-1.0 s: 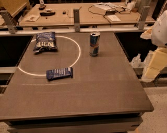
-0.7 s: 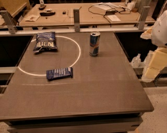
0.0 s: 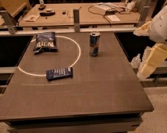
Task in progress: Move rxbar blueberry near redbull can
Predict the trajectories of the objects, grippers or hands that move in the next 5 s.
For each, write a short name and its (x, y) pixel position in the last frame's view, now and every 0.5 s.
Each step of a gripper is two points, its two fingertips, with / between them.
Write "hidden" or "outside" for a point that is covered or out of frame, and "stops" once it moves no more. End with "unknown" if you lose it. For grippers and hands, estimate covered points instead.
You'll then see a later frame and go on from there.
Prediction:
robot gripper: (134, 33)/(140, 77) (117, 36)/(123, 83) (102, 42)/(104, 89) (92, 47)/(93, 91) (82, 52)/(82, 93) (73, 56)/(72, 94) (66, 57)/(63, 92) (63, 56)/(60, 91) (62, 56)/(60, 90) (62, 56)/(61, 90) (61, 59)/(61, 90)

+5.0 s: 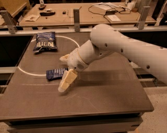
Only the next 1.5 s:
blue RXBAR snack bar: (60, 74) (59, 75) (58, 80) (63, 71)
robot gripper: (61, 59)/(61, 90) (59, 66)/(60, 89) (58, 72)/(60, 85) (64, 64)/(64, 75)

